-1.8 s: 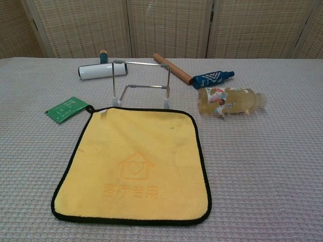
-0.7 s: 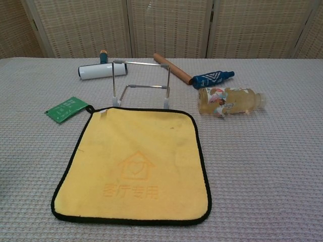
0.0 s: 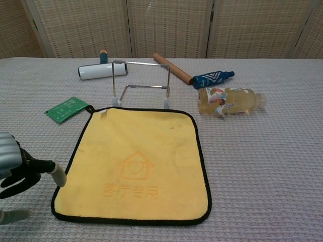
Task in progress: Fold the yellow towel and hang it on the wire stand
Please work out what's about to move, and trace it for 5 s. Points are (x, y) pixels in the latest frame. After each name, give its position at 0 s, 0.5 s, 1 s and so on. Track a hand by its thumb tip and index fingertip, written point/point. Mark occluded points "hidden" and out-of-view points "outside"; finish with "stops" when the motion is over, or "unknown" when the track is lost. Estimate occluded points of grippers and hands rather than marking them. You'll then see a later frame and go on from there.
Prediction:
yellow towel with dark backing: (135, 165) (135, 165) (135, 165) (136, 165) (136, 166) (136, 166) (137, 166) (137, 166) (137, 159) (137, 152) (137, 142)
left robot hand: (30, 213)/(62, 185) (50, 215)/(79, 189) (60, 211)/(84, 190) (65, 203)/(79, 193) (68, 198)/(76, 194) (67, 195)/(74, 193) (68, 196)/(75, 194) (67, 196)/(74, 194) (67, 185)/(75, 183) (69, 168)/(77, 166) (77, 134)/(83, 130)
right robot hand: outside outside outside outside outside (261, 211)/(236, 184) (222, 222)/(204, 203) (207, 221)/(194, 205) (199, 202)/(192, 189) (191, 180)/(190, 170) (186, 150)/(186, 141)

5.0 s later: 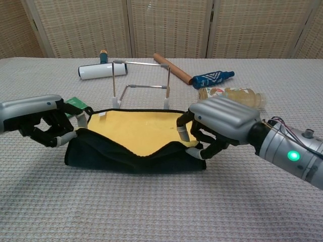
yellow towel with dark backing: (137, 142) (136, 137) (137, 135) (138, 134) (139, 131) (139, 131) (139, 131) (139, 131) (139, 131) (134, 130) (135, 109)
left robot hand: (77, 134)/(83, 130) (79, 119)/(86, 113) (84, 117)/(92, 112) (80, 113)/(94, 92) (61, 110)/(77, 87) (53, 109)/(69, 85) (45, 110)/(62, 85) (41, 111)/(57, 85) (37, 112)/(53, 86) (35, 111)/(51, 85) (33, 111)/(49, 85)
right robot hand: (186, 150)/(186, 141) (184, 135)/(184, 127) (184, 129)/(184, 121) (184, 123)/(184, 115) (187, 117)/(186, 109) (190, 118)/(182, 104) (198, 123)/(186, 109) (200, 131)/(187, 119) (202, 137)/(188, 128) (193, 122)/(182, 115) (182, 80)/(169, 70)

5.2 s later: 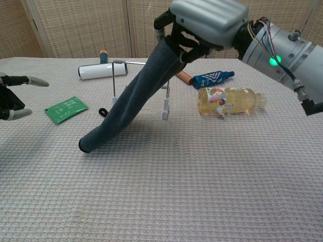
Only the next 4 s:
yellow towel with dark backing: (136, 95) (156, 60) (151, 65) (141, 63) (137, 67) (135, 84) stops
left robot hand: (32, 112)/(48, 85) (30, 114)/(47, 87) (26, 119)/(45, 91) (22, 123)/(41, 95) (15, 125)/(34, 97) (11, 125)/(30, 96) (8, 115)/(26, 85) (2, 99)/(16, 70) outside
right robot hand: (176, 56)/(161, 43) outside (161, 6)/(149, 0) (149, 6)/(137, 0) (147, 9)/(135, 0) (153, 8)/(142, 0) (179, 10)/(168, 0) (248, 20)/(235, 0) outside

